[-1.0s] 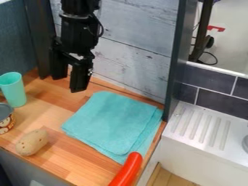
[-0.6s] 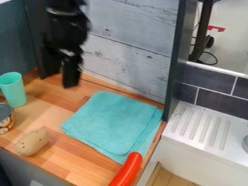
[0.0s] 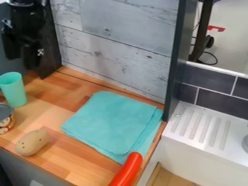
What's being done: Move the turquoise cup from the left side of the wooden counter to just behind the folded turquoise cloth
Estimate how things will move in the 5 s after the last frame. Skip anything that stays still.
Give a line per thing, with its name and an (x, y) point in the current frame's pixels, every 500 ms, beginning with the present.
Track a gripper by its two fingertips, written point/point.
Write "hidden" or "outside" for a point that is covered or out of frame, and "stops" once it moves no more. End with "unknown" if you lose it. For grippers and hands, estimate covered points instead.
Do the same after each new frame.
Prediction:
turquoise cup: (13, 89) (13, 89) (13, 89) (13, 89) (31, 82) (52, 74) (74, 66) (76, 73) (76, 80) (73, 83) (73, 84)
black robot gripper: (13, 58)/(31, 69) (11, 66)/(26, 77) (11, 74)/(27, 84) (14, 83)/(29, 93) (32, 80)/(44, 88) (54, 74)/(62, 79) (76, 67)/(79, 70) (77, 74)/(81, 77) (77, 81)/(81, 84) (74, 85)/(78, 88) (71, 73)/(82, 83)

